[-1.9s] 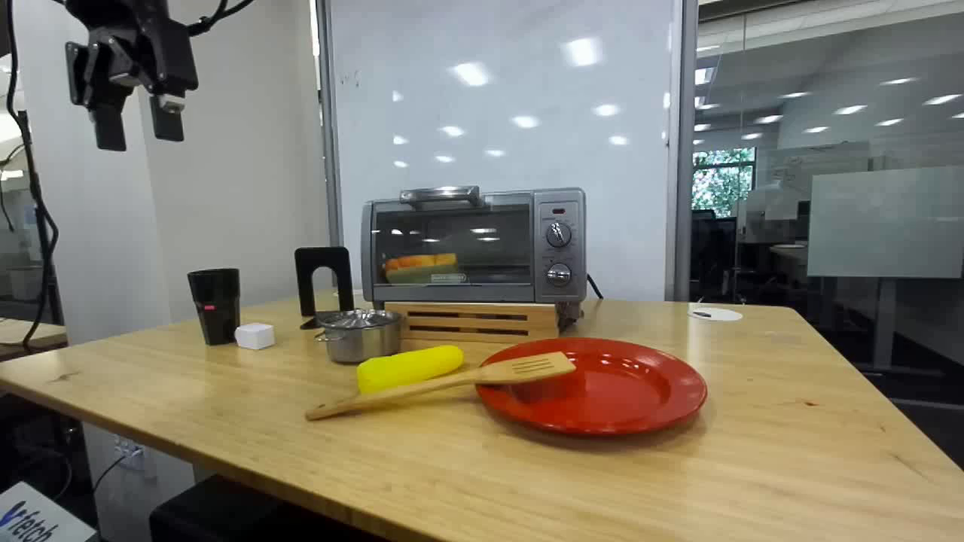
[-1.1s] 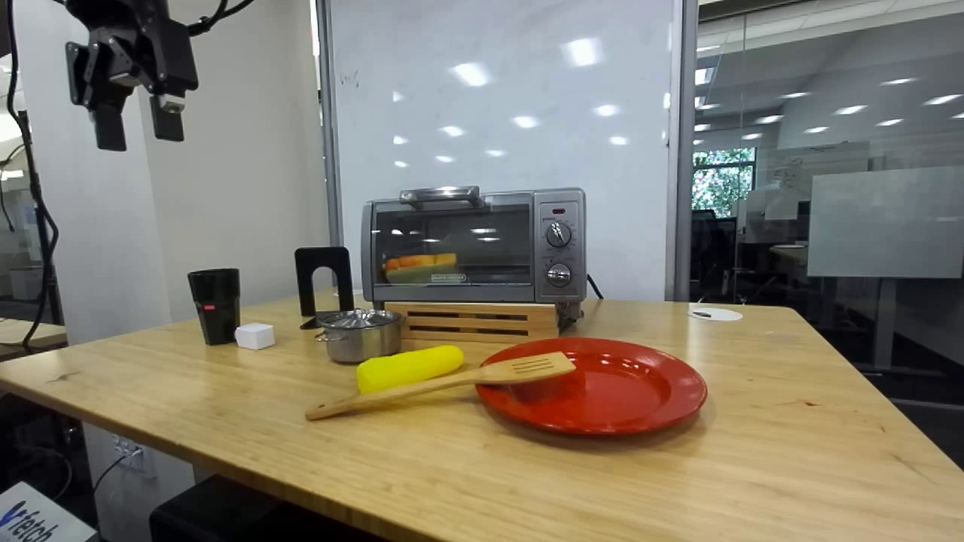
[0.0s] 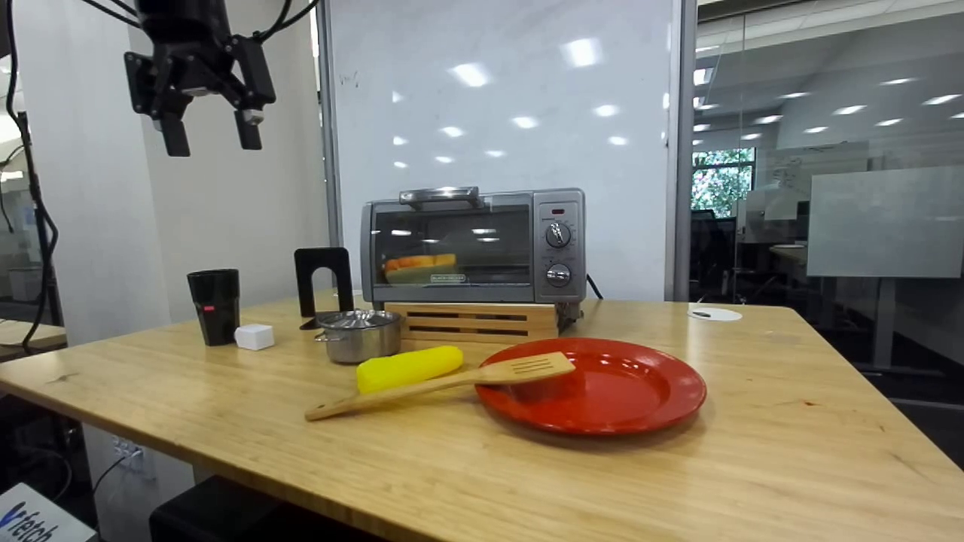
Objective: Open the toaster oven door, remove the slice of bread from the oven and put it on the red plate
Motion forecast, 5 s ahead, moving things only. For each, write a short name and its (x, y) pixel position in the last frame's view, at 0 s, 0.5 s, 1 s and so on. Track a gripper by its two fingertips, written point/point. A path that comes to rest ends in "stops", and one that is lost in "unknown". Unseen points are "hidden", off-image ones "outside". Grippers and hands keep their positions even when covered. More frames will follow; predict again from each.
gripper: (254, 148)/(185, 155) (351, 159)/(285, 182) (405, 159)/(358, 195) (430, 144)/(388, 185) (430, 145)/(387, 186) (435, 144)/(391, 183) (454, 149)/(411, 181) (440, 183)/(411, 197) (411, 160)/(402, 162) (426, 173)/(435, 169) (431, 187)/(443, 180)

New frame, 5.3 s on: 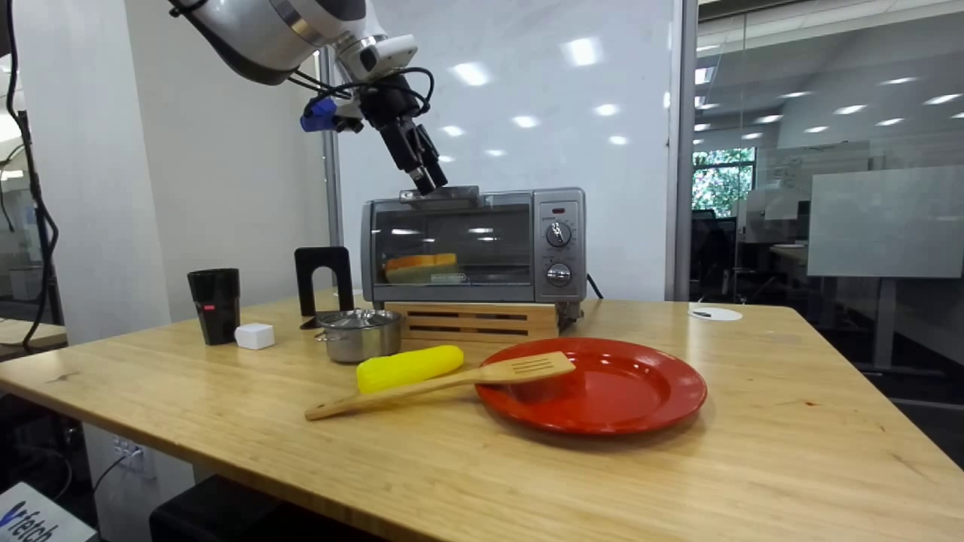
toaster oven glass door: (450, 245) (450, 245) (450, 245) (449, 246) (443, 248) (438, 249) (434, 250) (432, 252) (429, 254) (425, 256) (419, 285)
gripper: (432, 194)/(443, 187) (429, 201)/(441, 196) (431, 208)/(445, 205) (431, 206)/(442, 205) (421, 215)/(433, 216) (415, 225)/(430, 226) (408, 229)/(423, 231) (411, 230)/(422, 233) (413, 232)/(422, 235) (415, 237)/(421, 239) (401, 235)/(402, 243)

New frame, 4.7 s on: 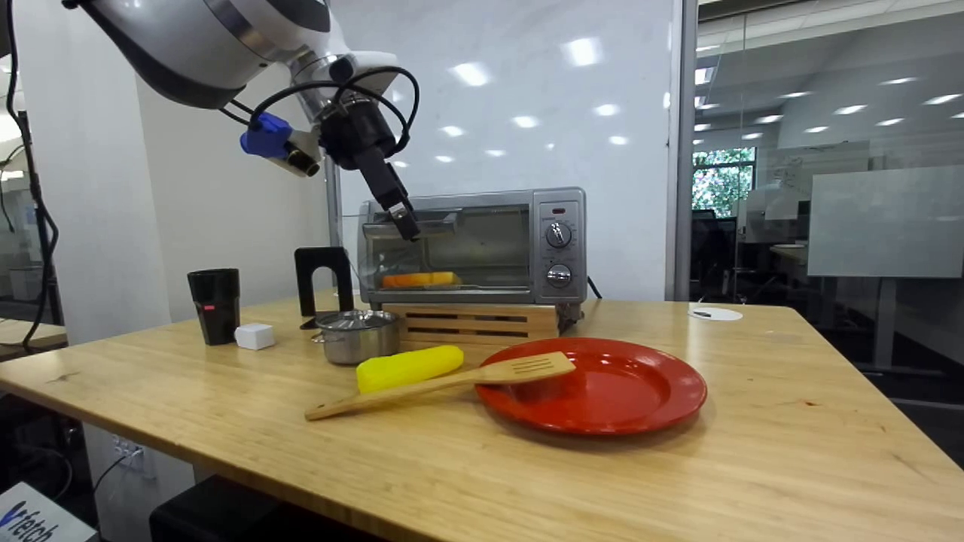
toaster oven glass door: (423, 257) (417, 299) (416, 307) stops
gripper: (414, 238)/(417, 241) (393, 223)/(393, 234) (385, 176)/(373, 192) (400, 193)/(370, 200) (401, 195)/(370, 202) (410, 254)/(388, 244) (408, 287)/(393, 265) (406, 267)/(394, 243) (428, 284)/(416, 258) (438, 296)/(426, 270) (429, 283)/(417, 254)

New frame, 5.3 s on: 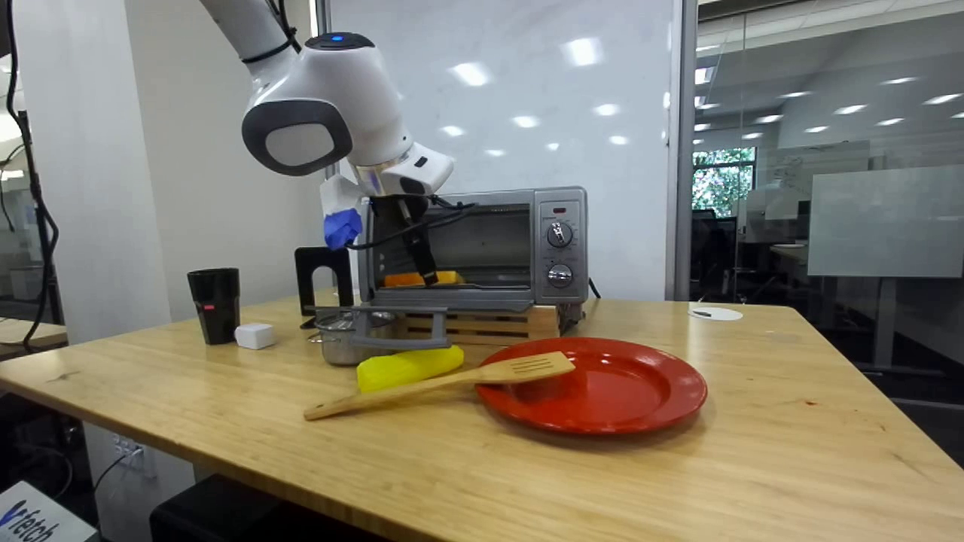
slice of bread: (420, 279) (420, 279) (420, 279) (420, 279) (420, 279) (421, 278) (421, 275) (419, 268) (417, 268) (427, 278) (460, 264)
gripper: (433, 284)/(419, 253) (445, 298)/(427, 266) (443, 296)/(424, 264) (441, 285)/(422, 254) (441, 286)/(430, 269) (437, 281)/(436, 277) (439, 276)/(438, 273) (441, 260)/(439, 258) (436, 260)/(435, 258) (445, 270)/(444, 268) (475, 257)/(473, 255)

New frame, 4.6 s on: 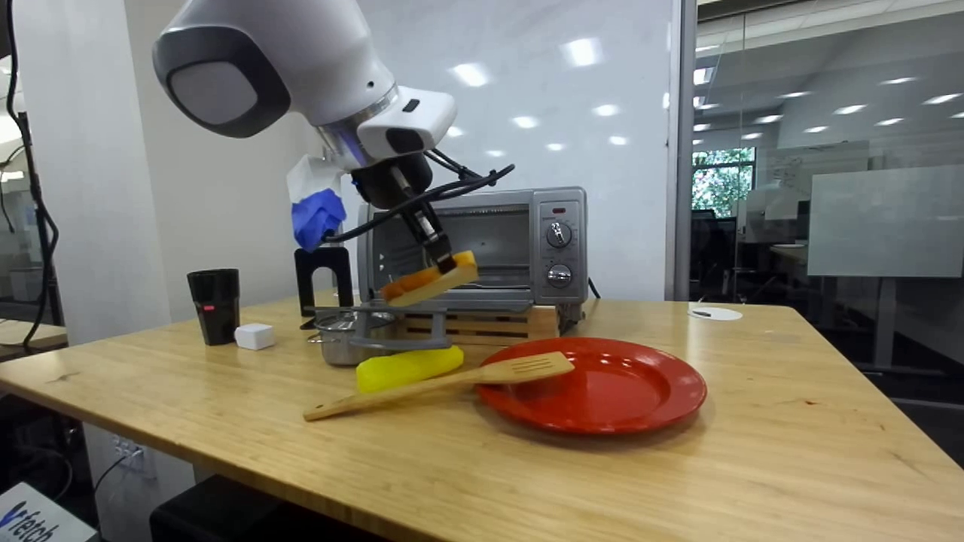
slice of bread: (429, 280) (468, 260) (520, 229) (567, 210) (589, 230) (596, 262) (598, 290) (594, 325) (590, 361) (590, 376) (590, 378)
gripper: (449, 270)/(447, 268) (483, 252)/(481, 250) (535, 219)/(534, 216) (600, 180)/(598, 178) (609, 216)/(608, 213) (625, 249)/(623, 246) (615, 289)/(613, 285) (610, 319)/(608, 316) (605, 344)/(603, 337) (608, 370)/(596, 333) (565, 304)/(539, 281)

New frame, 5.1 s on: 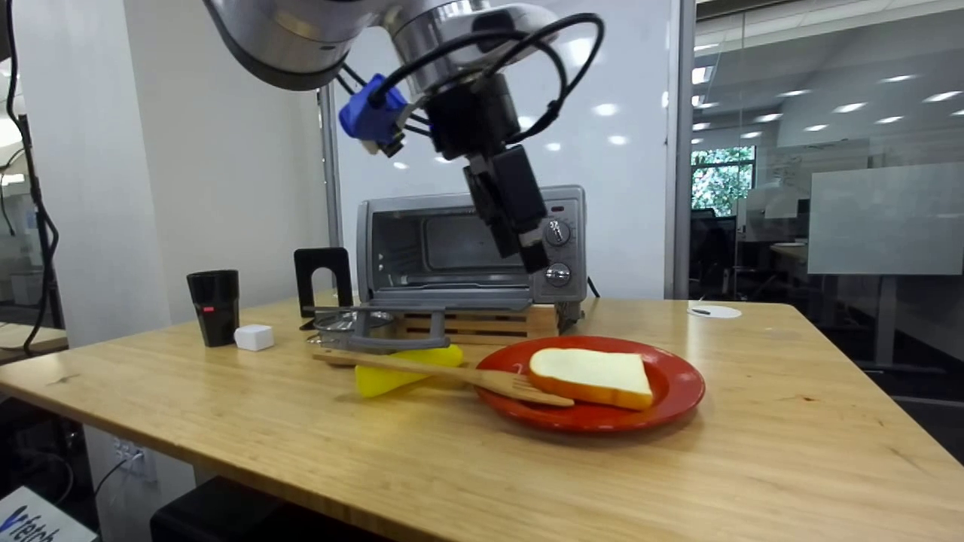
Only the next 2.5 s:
gripper: (542, 275)/(513, 261) (432, 198)/(397, 204) (353, 166)/(300, 180) (335, 164)/(276, 184) stops

